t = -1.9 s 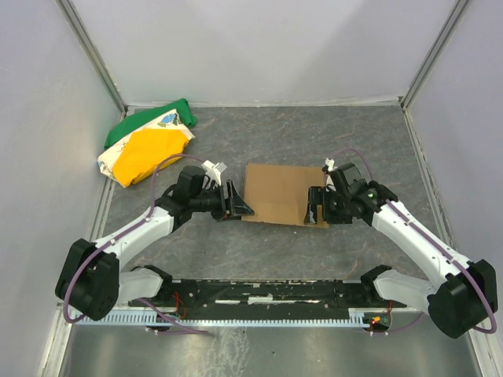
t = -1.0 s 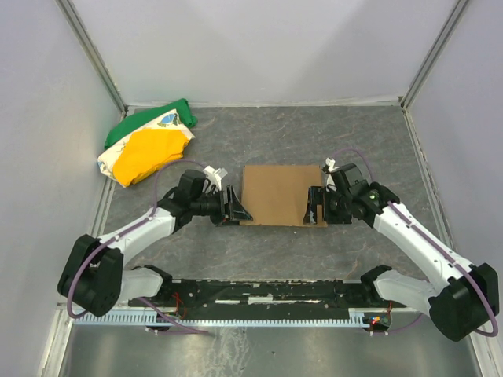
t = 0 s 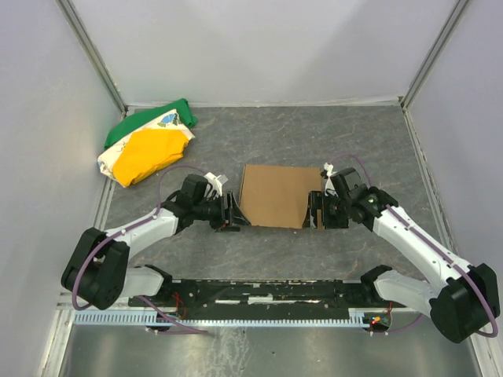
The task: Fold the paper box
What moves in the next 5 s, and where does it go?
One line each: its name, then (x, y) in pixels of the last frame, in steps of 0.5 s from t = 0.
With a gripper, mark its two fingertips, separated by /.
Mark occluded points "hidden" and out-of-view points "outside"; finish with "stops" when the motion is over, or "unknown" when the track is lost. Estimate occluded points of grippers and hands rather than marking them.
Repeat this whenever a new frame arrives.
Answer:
robot's left gripper: (240, 229)/(250, 225) (240, 227)/(251, 224) (240, 228)/(251, 224) (241, 226)/(251, 222) (241, 226)/(251, 222) (241, 222)/(252, 219) (244, 216)/(253, 212) (243, 222)/(253, 218) (238, 221)/(250, 218) (232, 215)/(246, 213) (237, 213)/(250, 210)
robot's right gripper: (302, 226)/(322, 227) (300, 225)/(320, 226) (300, 224)/(320, 225) (302, 223)/(322, 223) (305, 227)/(326, 226) (319, 221)/(334, 222) (323, 224)/(336, 227) (318, 211)/(337, 214) (312, 219)/(332, 222) (310, 219)/(331, 222) (306, 219)/(326, 221)

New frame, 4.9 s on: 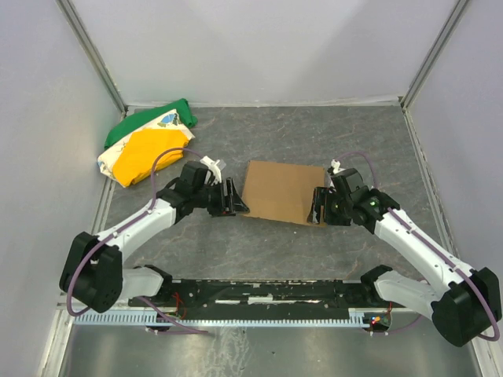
robot's right gripper: (307, 219)/(326, 221) (303, 220)/(322, 222) (304, 220)/(322, 222) (304, 223)/(322, 225) (301, 226)/(318, 228) (299, 227)/(315, 229) (298, 227)/(314, 229) (296, 228)/(311, 232) (294, 228)/(309, 232) (292, 230)/(306, 235) (289, 231)/(302, 237)

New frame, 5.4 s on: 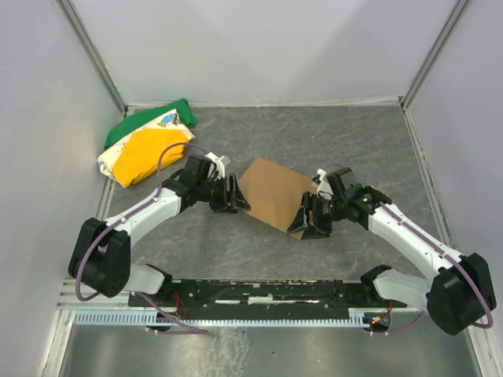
brown cardboard box: (277, 196) (277, 197) (278, 197) (279, 198) (279, 199) (280, 201) (278, 200) (271, 195) (269, 187) (273, 178) (272, 174)
robot's left gripper: (238, 212)/(250, 209) (237, 211)/(250, 209) (238, 211)/(251, 208) (239, 212)/(251, 209) (238, 215)/(251, 212) (239, 217)/(251, 214) (238, 224)/(248, 221) (236, 227)/(247, 224) (236, 200)/(249, 198) (216, 184)/(232, 178) (196, 199)/(207, 189)
robot's right gripper: (286, 231)/(299, 238) (287, 231)/(299, 238) (288, 231)/(301, 237) (290, 234)/(304, 239) (291, 237)/(304, 242) (297, 237)/(312, 241) (308, 223)/(323, 225) (299, 218)/(307, 219) (300, 197)/(306, 199) (293, 185)/(310, 186) (256, 209)/(272, 214)

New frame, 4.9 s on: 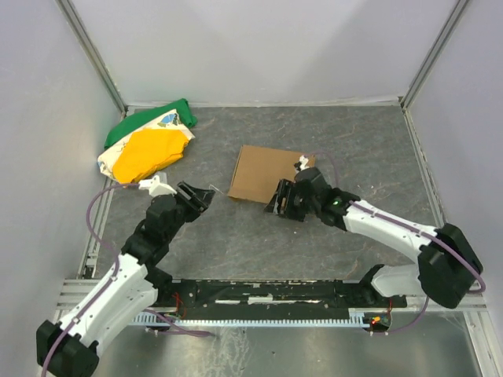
brown cardboard box: (272, 176) (271, 170) (272, 172) (273, 172) (273, 173) (278, 181) (281, 186) (281, 186) (280, 183) stops
robot's left gripper: (201, 200)/(212, 190) (197, 203)/(209, 194) (204, 201)/(219, 193) (209, 186)/(227, 178) (232, 167)/(246, 159) (239, 190)/(252, 182) stops
robot's right gripper: (263, 210)/(279, 215) (250, 194)/(265, 203) (273, 173)/(288, 184) (294, 187)/(318, 194) (297, 173)/(319, 179) (295, 181)/(315, 188) (313, 176)/(333, 182) (302, 205)/(316, 218) (293, 202)/(304, 215) (297, 194)/(297, 196) (292, 195)/(293, 197)

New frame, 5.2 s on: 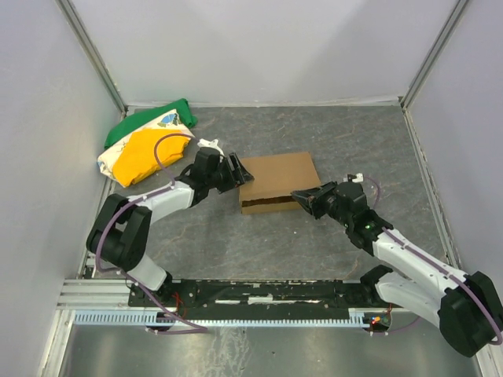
robot's left gripper: (237, 185)/(253, 178) (225, 182)/(243, 176) (221, 196)/(238, 191) (236, 205)/(251, 201) (242, 215)/(257, 212) (241, 216)/(257, 213) (243, 213)/(258, 210) (244, 213)/(259, 210) (243, 216)/(258, 213) (241, 217)/(256, 215) (238, 219)/(253, 217)
robot's right gripper: (292, 192)/(293, 194) (289, 191)/(294, 205) (313, 186)/(340, 194) (313, 197)/(341, 199) (301, 206)/(327, 207) (304, 208)/(329, 209) (299, 206)/(323, 208) (301, 204)/(324, 206) (302, 211)/(325, 213) (305, 212)/(327, 214) (309, 211)/(326, 212)

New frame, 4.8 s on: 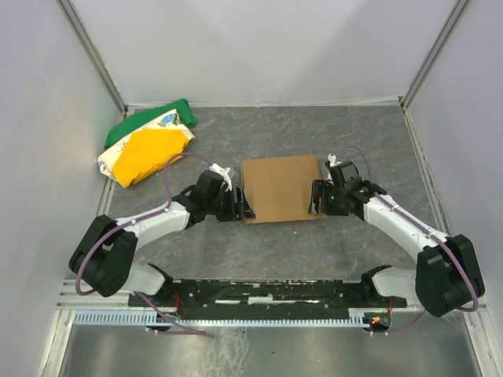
brown cardboard box: (283, 188) (282, 185) (286, 181) (288, 178) (289, 177) (290, 177) (289, 174) (289, 174) (289, 174) (289, 174) (286, 170)
robot's left gripper: (239, 218)/(254, 216) (237, 217)/(252, 216) (236, 203)/(253, 202) (234, 183)/(252, 179) (247, 182)/(260, 177) (247, 182)/(258, 177) (246, 188)/(257, 184) (239, 183)/(251, 179) (234, 187)/(247, 182) stops
robot's right gripper: (309, 210)/(328, 212) (310, 210)/(321, 211) (307, 205)/(328, 207) (300, 209)/(322, 217) (297, 208)/(316, 220) (305, 204)/(315, 216) (319, 200)/(321, 203) (312, 201)/(319, 214) (316, 200)/(325, 214) (317, 202)/(326, 216) (316, 198)/(319, 203)

